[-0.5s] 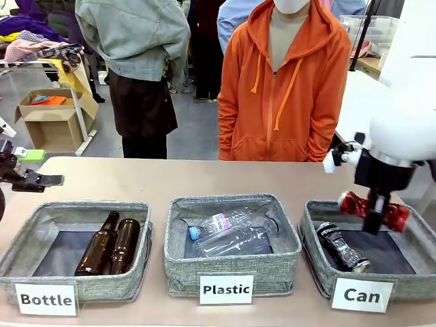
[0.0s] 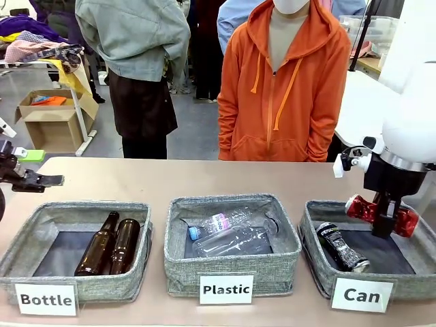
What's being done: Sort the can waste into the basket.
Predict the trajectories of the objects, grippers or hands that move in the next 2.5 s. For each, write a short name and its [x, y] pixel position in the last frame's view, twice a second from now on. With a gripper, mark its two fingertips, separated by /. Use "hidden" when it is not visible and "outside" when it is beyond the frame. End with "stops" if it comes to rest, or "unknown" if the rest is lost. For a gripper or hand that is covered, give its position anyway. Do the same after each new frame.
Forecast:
crushed red can: [381, 216] [379, 217] [377, 255] stops
robot's right gripper: [373, 233]/[373, 237] [371, 229]/[371, 238] [372, 221]/[371, 240] [354, 213]/[345, 218] [346, 181]/[346, 155] [340, 156]/[353, 122]

